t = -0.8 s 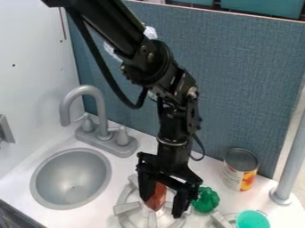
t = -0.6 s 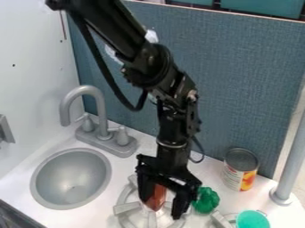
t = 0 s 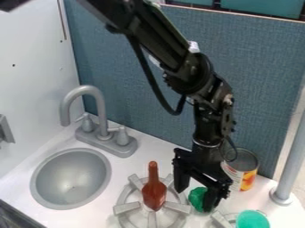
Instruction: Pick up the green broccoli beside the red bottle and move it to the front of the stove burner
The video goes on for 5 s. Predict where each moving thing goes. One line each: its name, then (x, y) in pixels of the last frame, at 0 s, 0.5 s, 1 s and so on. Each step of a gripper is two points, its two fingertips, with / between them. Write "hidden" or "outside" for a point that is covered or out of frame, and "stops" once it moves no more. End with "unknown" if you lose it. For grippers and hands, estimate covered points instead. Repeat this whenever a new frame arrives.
green toy broccoli: (204, 199) (204, 199) (204, 199) (205, 200) (205, 202) (199, 203) (192, 202) hidden hidden hidden hidden
black robot gripper: (179, 192)/(207, 211) (187, 188)/(214, 207) (193, 188)/(219, 207) (198, 190)/(217, 204) (200, 194)/(212, 203) (191, 197)/(203, 205) (178, 205)/(191, 211) (161, 224)/(175, 225) (161, 226)/(174, 226) (162, 226)/(179, 226) (158, 226)/(185, 226)

